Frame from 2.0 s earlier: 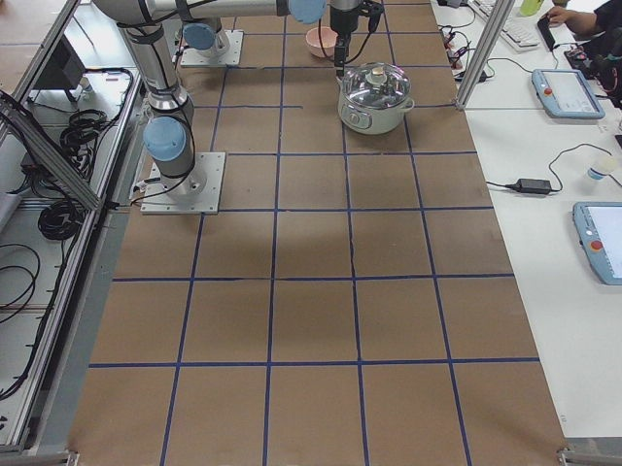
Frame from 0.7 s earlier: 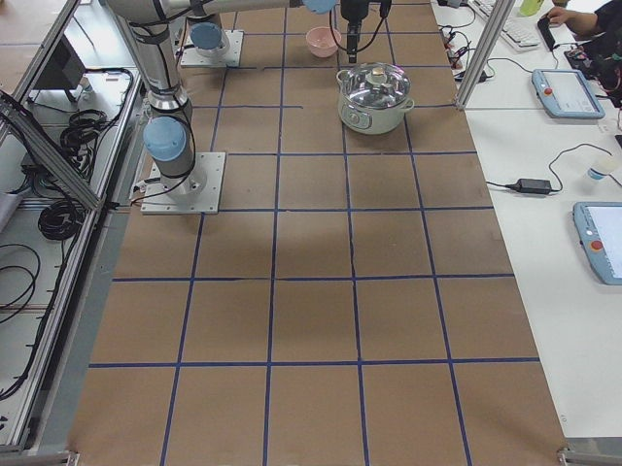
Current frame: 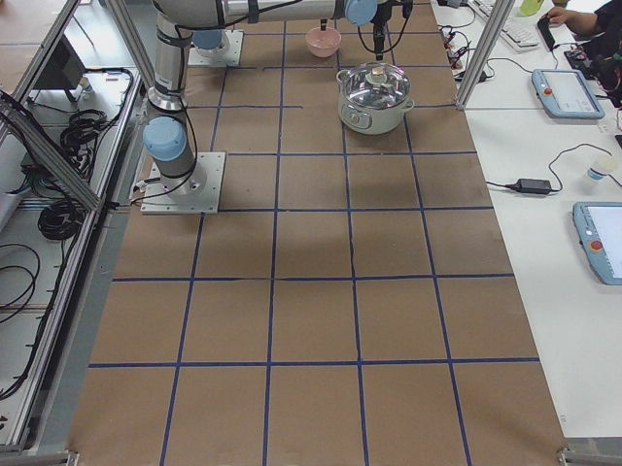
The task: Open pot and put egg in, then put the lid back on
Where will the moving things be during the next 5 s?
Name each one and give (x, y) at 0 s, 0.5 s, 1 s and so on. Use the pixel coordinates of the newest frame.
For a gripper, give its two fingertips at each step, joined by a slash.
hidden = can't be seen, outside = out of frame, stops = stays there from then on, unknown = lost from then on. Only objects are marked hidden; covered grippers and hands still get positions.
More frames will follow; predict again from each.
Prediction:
glass pot lid: (375, 84) (375, 84) (375, 84) (375, 84) (375, 84) (374, 83) (374, 82) (371, 80) (363, 78) (355, 76) (349, 76)
right gripper: (379, 60)/(377, 51) (380, 77)/(378, 67) (381, 79)/(378, 69) (381, 80)/(379, 71) (382, 81)/(379, 72) (380, 79)/(378, 71) (379, 76)/(378, 70) (376, 74)/(375, 69) (368, 72)/(367, 67) (360, 69)/(360, 65) (355, 69)/(354, 64)
left gripper: (324, 31)/(324, 26) (324, 43)/(324, 38) (323, 44)/(323, 39) (323, 46)/(323, 40) (323, 47)/(323, 41) (322, 46)/(324, 42) (321, 46)/(325, 42) (321, 46)/(326, 43) (323, 45)/(328, 43) (325, 45)/(330, 43) (331, 46)/(337, 44)

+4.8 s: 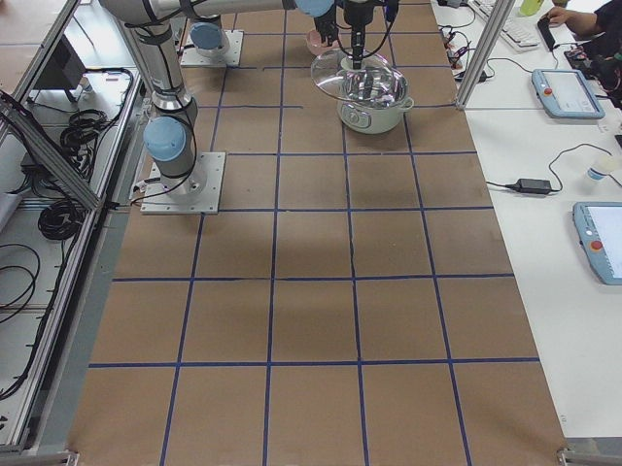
glass pot lid: (350, 75) (349, 77) (347, 80) (348, 84) (350, 89) (352, 94) (352, 97) (354, 97) (360, 93) (366, 89) (370, 85)
brown egg: (328, 44) hidden hidden hidden hidden (373, 93) stops
right gripper: (356, 68)/(355, 63) (355, 70)/(354, 66) (354, 73)/(353, 68) (355, 77)/(354, 72) (357, 82)/(356, 77) (358, 87)/(357, 81) (358, 90)/(357, 84) (359, 90)/(358, 84) (365, 87)/(364, 81) (371, 84)/(370, 78) (375, 80)/(374, 74)
left gripper: (326, 45)/(331, 43) (339, 48)/(345, 46) (353, 51)/(359, 49) (361, 62)/(366, 60) (365, 75)/(371, 73) (369, 89)/(375, 87) (370, 87)/(377, 85) (367, 77)/(373, 75) (354, 60)/(360, 58) (342, 42)/(347, 41) outside

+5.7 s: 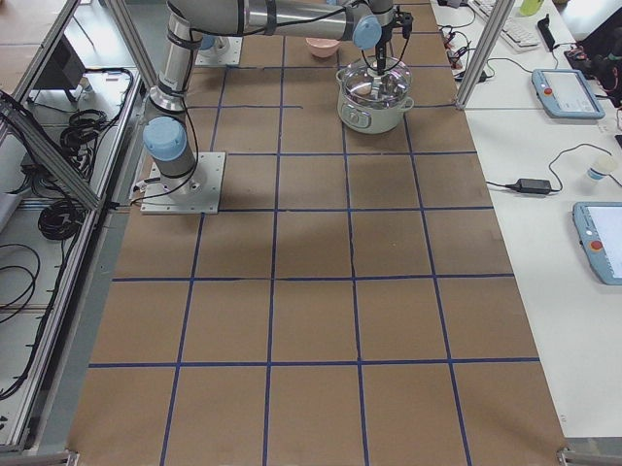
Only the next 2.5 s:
right gripper: (381, 75)/(380, 70) (382, 75)/(381, 68) (384, 76)/(382, 67) (385, 71)/(383, 62) (370, 70)/(369, 62) (356, 70)/(355, 61)

